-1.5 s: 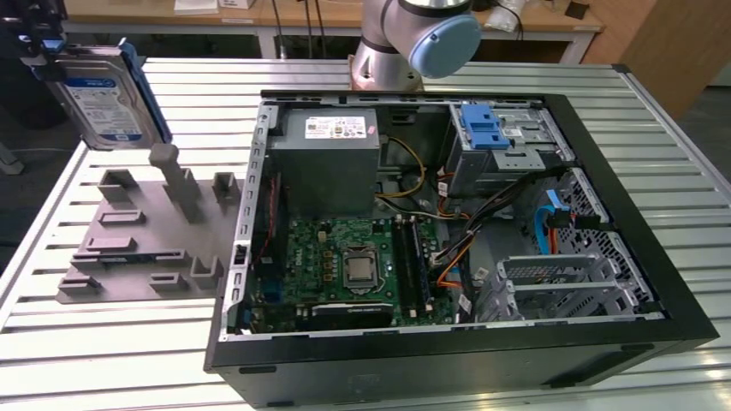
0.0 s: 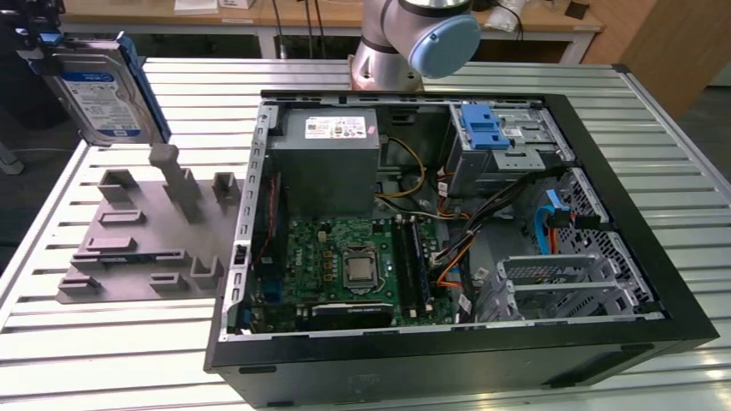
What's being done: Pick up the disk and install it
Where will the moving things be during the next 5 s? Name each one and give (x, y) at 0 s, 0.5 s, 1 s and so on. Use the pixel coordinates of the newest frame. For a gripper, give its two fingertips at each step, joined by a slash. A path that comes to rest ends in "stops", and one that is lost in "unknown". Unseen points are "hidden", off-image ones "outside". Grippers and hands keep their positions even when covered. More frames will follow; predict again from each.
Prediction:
hard disk in blue caddy: (104, 92) (103, 90) (102, 88) (102, 86) (101, 84) (100, 82) (99, 80) (97, 77) (96, 75) (94, 70) (92, 66)
gripper: (68, 63)/(58, 76) (68, 62)/(57, 74) (67, 59)/(57, 72) (66, 57)/(56, 70) (65, 55)/(55, 67) (64, 53)/(54, 65) (63, 51)/(52, 63) (62, 48)/(51, 60) (61, 45)/(50, 57) (58, 40)/(47, 52) (56, 36)/(45, 48)

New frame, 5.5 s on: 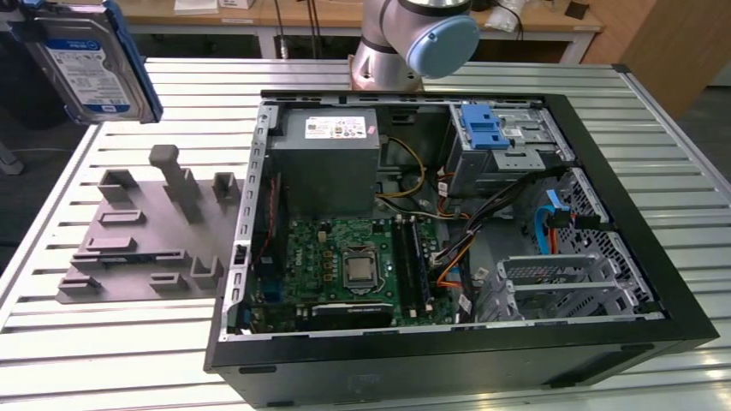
hard disk in blue caddy: (90, 63) (88, 57) (85, 52) (83, 47) (81, 41) (78, 35) (76, 30) (74, 25) (72, 21) (70, 17) (68, 13)
gripper: (54, 32)/(42, 44) (50, 25)/(38, 37) (47, 19)/(34, 31) (43, 13)/(31, 25) (40, 7)/(27, 18) (36, 1)/(23, 12) outside/(19, 5) outside outside outside outside

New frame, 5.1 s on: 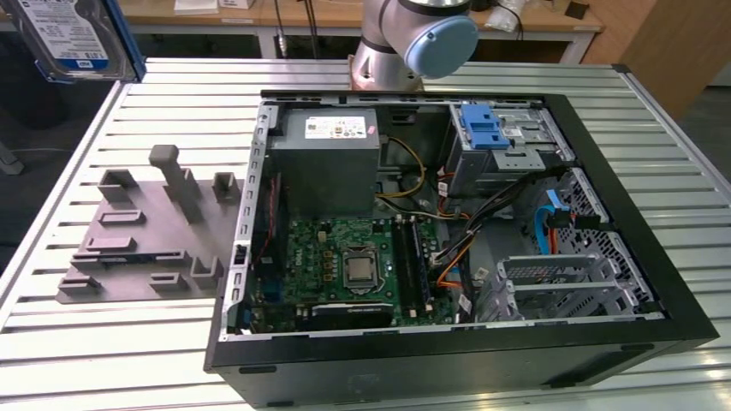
hard disk in blue caddy: (67, 13) (67, 13) (66, 14) (62, 18) (62, 20) (65, 20) (67, 21) (69, 23) (70, 24) stops

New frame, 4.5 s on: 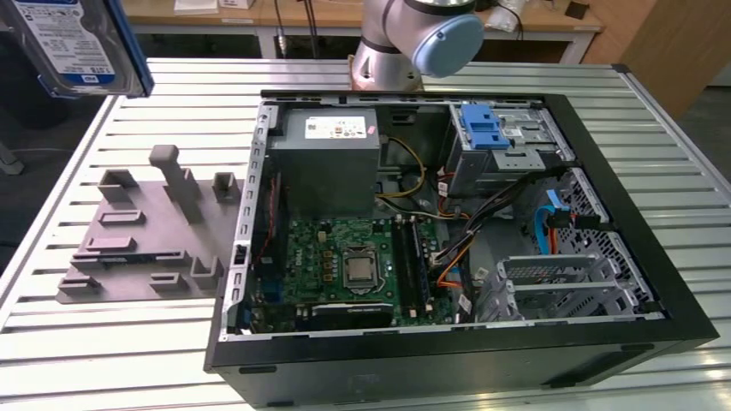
hard disk in blue caddy: (72, 25) (75, 27) (78, 28) (81, 30) (84, 32) (86, 36) (89, 39) (95, 40) (103, 41) (110, 43) (113, 47)
gripper: outside outside outside outside outside/(19, 3) outside/(16, 8) outside/(23, 9) outside/(32, 10) outside/(42, 11) outside/(50, 12) (67, 3)/(53, 16)

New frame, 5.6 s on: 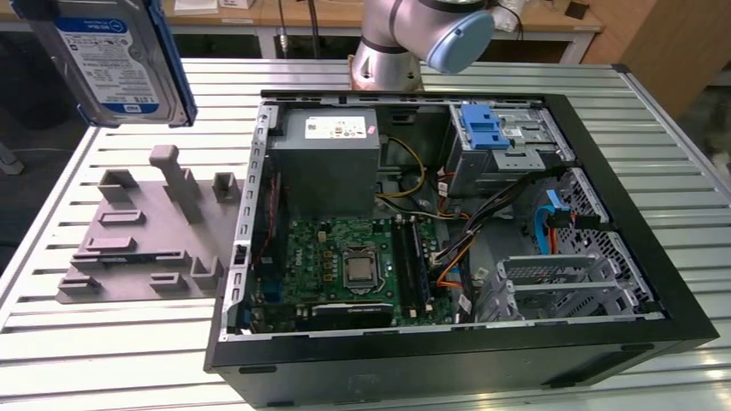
hard disk in blue caddy: (115, 53) (118, 58) (119, 61) (120, 63) (120, 65) (121, 67) (121, 69) (130, 70) (139, 71) (148, 72) (156, 72)
gripper: (67, 8)/(52, 22) (69, 13)/(54, 27) (71, 17)/(56, 31) (73, 18)/(58, 32) (73, 18)/(58, 32) (72, 19)/(57, 34) (70, 23)/(55, 38) (78, 25)/(64, 40) (90, 26)/(76, 41) (101, 26)/(88, 42) (110, 27)/(97, 42)

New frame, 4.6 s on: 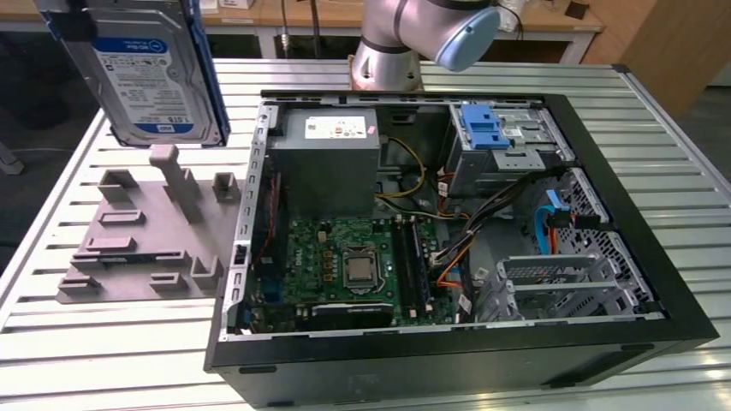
hard disk in blue caddy: (150, 72) (158, 72) (165, 72) (172, 72) (179, 72) (186, 72) (194, 72) (202, 72) (209, 72) (216, 72) (223, 72)
gripper: (103, 26)/(90, 42) (112, 27)/(99, 42) (120, 27)/(107, 42) (127, 27)/(115, 42) (135, 27)/(123, 42) (143, 27)/(132, 42) (151, 27)/(140, 42) (159, 27)/(149, 42) (167, 27)/(157, 42) (175, 27)/(166, 43) (183, 28)/(175, 43)

